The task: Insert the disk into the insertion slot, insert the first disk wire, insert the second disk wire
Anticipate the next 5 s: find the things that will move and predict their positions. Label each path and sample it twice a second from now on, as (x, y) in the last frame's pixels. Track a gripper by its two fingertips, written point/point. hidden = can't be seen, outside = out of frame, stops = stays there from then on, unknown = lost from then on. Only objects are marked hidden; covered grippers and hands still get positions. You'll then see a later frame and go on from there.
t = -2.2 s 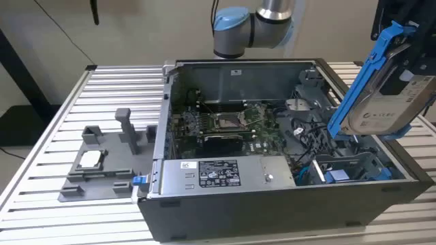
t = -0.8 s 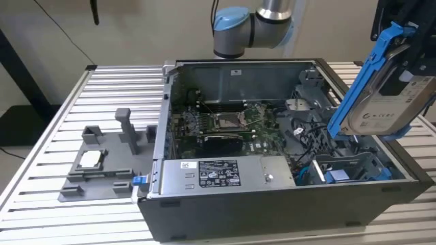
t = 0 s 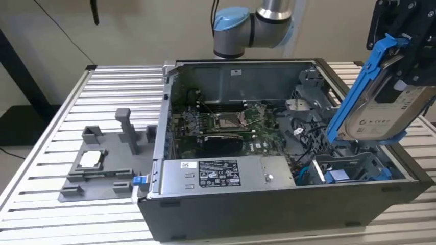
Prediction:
hard disk in blue caddy: (386, 97) (386, 104) (385, 109) (383, 113) (381, 115) (379, 119) (377, 123) (374, 126) (371, 131) (369, 135) (367, 138)
gripper: (371, 90)/(381, 101) (371, 96)/(381, 106) (371, 101)/(381, 111) (368, 106)/(378, 116) (367, 108)/(377, 119) (366, 109)/(376, 120) (363, 113)/(373, 124) (361, 118)/(370, 129) (358, 122)/(367, 133) (356, 126)/(365, 137) (354, 128)/(362, 138)

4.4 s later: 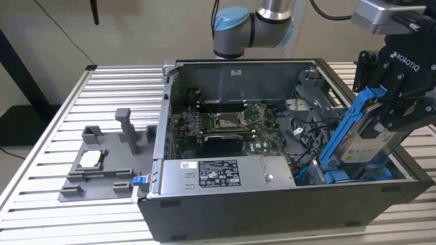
hard disk in blue caddy: (369, 134) (367, 137) (365, 140) (363, 143) (360, 146) (358, 149) (357, 152) (353, 158) (345, 174) stops
gripper: (357, 125)/(365, 136) (354, 127)/(363, 138) (353, 130)/(361, 140) (350, 133)/(358, 144) (348, 137)/(355, 148) (345, 140)/(353, 151) (345, 141)/(353, 152) (344, 138)/(355, 152) (342, 132)/(350, 146) (344, 134)/(348, 141) (345, 131)/(350, 138)

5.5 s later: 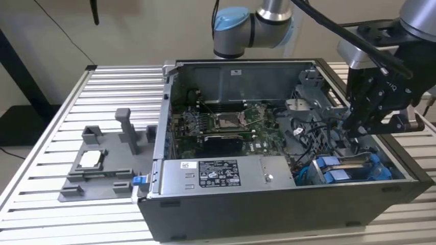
gripper: (347, 128)/(352, 136) (350, 125)/(355, 133) (356, 122)/(364, 133) (362, 122)/(371, 133) (362, 121)/(372, 132) (362, 122)/(372, 133) (363, 126)/(374, 135) (361, 123)/(371, 133) (361, 125)/(371, 133) stops

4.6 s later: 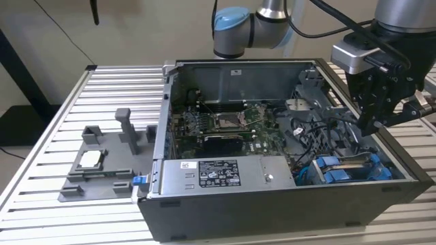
gripper: (363, 127)/(370, 132) (364, 128)/(369, 131) (366, 129)/(370, 133) (366, 131)/(371, 135) (365, 133)/(370, 137) (365, 134)/(369, 138) (364, 136)/(368, 140) (363, 138)/(367, 142) stops

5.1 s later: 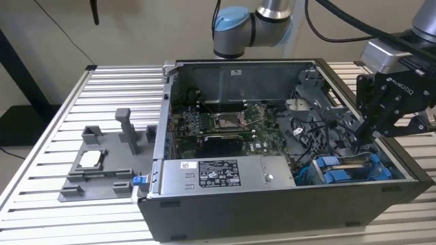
gripper: (360, 137)/(364, 141) (360, 138)/(364, 142) (361, 140)/(365, 144) (361, 144)/(364, 148) (360, 146)/(363, 150) (360, 146)/(363, 151) (359, 147)/(362, 151) stops

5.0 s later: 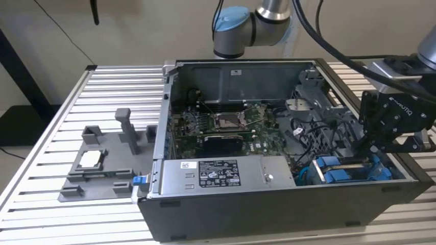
gripper: (359, 150)/(362, 155) (359, 151)/(362, 155) (359, 151)/(362, 156) (359, 152)/(362, 156) (358, 153)/(361, 157) (357, 154)/(360, 158) (358, 149)/(363, 157) (359, 145)/(365, 152) (361, 140)/(366, 148) (361, 135)/(367, 143) (358, 130)/(363, 138)

